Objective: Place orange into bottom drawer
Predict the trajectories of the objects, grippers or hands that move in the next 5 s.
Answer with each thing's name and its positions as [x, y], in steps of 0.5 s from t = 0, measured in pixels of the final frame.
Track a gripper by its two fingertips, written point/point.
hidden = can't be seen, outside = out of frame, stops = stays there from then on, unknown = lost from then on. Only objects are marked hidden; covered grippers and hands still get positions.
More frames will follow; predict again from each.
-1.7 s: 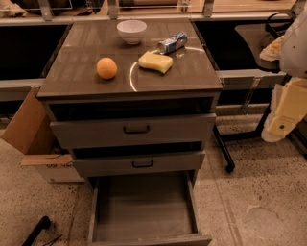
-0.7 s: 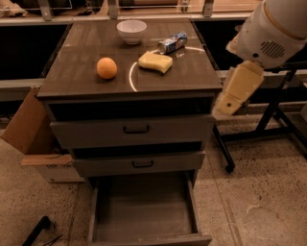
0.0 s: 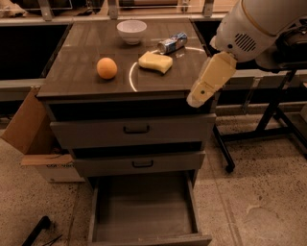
robot gripper: [193, 103]/[211, 43] [177, 105]/[201, 46] [165, 105]/[189, 47] [155, 102]/[175, 47] [145, 100]/[161, 47] [137, 94]/[154, 44] [131, 92]/[149, 44] [125, 92]/[144, 48] [116, 91]/[136, 50] [107, 88]/[129, 50] [102, 87]/[124, 51]

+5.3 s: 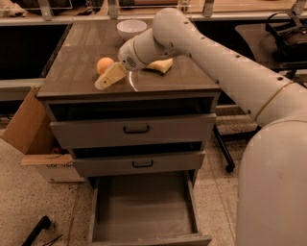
orange: [107, 68] [107, 68] [103, 69] [100, 71] [100, 71] [101, 73] [103, 78] [106, 95] [110, 115] [111, 130] [111, 141]
robot gripper: [98, 86]/[120, 52] [93, 87]/[115, 54] [90, 85]/[106, 58] [91, 83]/[100, 62] [92, 83]/[99, 63] [93, 85]/[100, 65] [95, 90]/[102, 70] [99, 107]/[105, 85] [102, 127]/[108, 105] [102, 142]/[108, 119] [103, 153]/[109, 131]

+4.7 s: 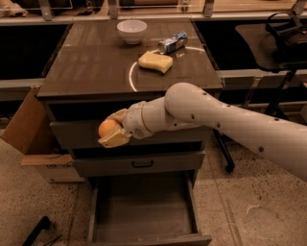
orange: [109, 130] [112, 146] [114, 159] [114, 170] [118, 182] [123, 193] [130, 201] [130, 206] [132, 205] [135, 204] [137, 203]
robot gripper: [101, 142]/[107, 119] [104, 158]/[110, 136] [105, 170]/[111, 150] [105, 180]/[112, 161] [109, 191]/[116, 173] [115, 202]/[122, 185] [121, 209]/[129, 194] [123, 213]/[130, 198] [124, 212]/[132, 198] [127, 211]/[134, 198] [130, 209]/[137, 197]

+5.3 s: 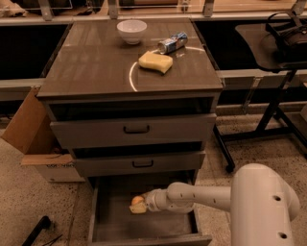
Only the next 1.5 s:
orange: [138, 202] [139, 203] [146, 211] [144, 209]
robot gripper: [131, 209]/[138, 197] [132, 209]/[140, 198] [129, 216]/[146, 195] [132, 218]/[151, 197]

